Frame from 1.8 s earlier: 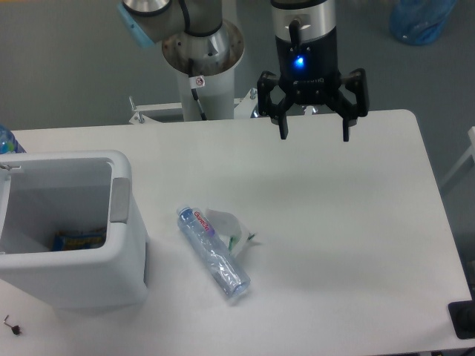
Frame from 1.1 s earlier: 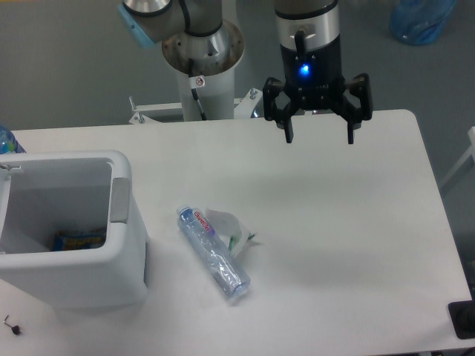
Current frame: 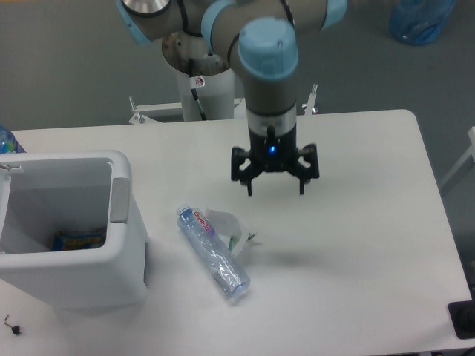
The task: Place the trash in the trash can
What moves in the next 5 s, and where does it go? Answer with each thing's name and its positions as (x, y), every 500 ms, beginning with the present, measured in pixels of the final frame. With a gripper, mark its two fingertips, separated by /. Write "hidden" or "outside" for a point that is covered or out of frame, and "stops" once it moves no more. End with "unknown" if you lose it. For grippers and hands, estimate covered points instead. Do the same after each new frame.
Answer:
clear plastic bottle: (213, 253) (213, 253) (213, 253) (213, 253) (212, 254) (211, 255) (199, 266) stops
white plastic wrapper: (228, 232) (228, 232) (228, 232) (228, 232) (228, 233) (230, 234) (232, 237) (236, 234) (242, 240) (223, 221) (137, 190)
gripper: (298, 189)/(251, 191) (284, 218)/(241, 219) (274, 225)/(232, 226) (267, 228)/(226, 230) (256, 232)/(238, 233) (249, 233)/(245, 234) (253, 232)/(250, 233) (261, 228)/(257, 228) (274, 227)/(270, 228) (271, 210)/(266, 211) (189, 170)/(183, 169)

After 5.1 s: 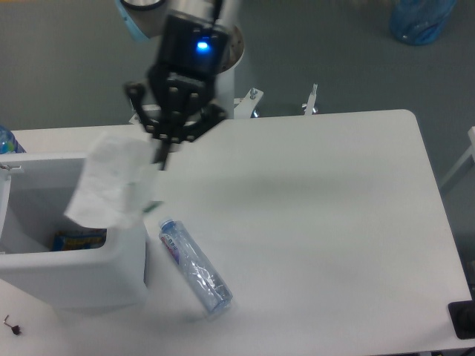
white plastic wrapper: (114, 183) (47, 178) (85, 229) (81, 235) stops
gripper: (165, 166)/(159, 165) (88, 168)/(80, 166) (101, 181)/(66, 170) (157, 189)/(98, 176) (234, 210)/(183, 211) (253, 240)/(210, 248) (255, 258)/(216, 272) (243, 281)/(204, 297) (242, 286)/(204, 302) (237, 288)/(199, 303) (236, 291)/(199, 306)

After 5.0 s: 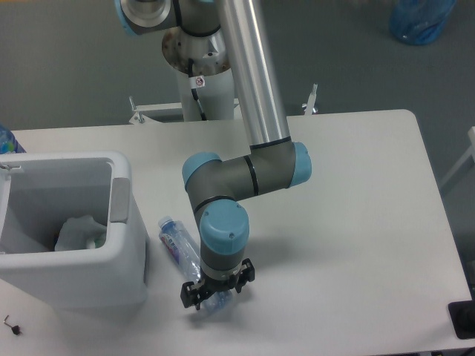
clear plastic bottle: (196, 267) (195, 266) (197, 261) (213, 257) (239, 252) (253, 236) (211, 206) (154, 192) (95, 198) (64, 212) (98, 211)
gripper: (236, 291)/(199, 306) (234, 292)/(205, 305) (232, 292)/(205, 303) (230, 291)/(205, 302) (263, 284)/(233, 297) (311, 261)/(275, 276) (271, 219)/(226, 229) (191, 209)/(141, 214) (122, 221)/(69, 222) (95, 235)/(42, 234) (89, 247)/(30, 246)

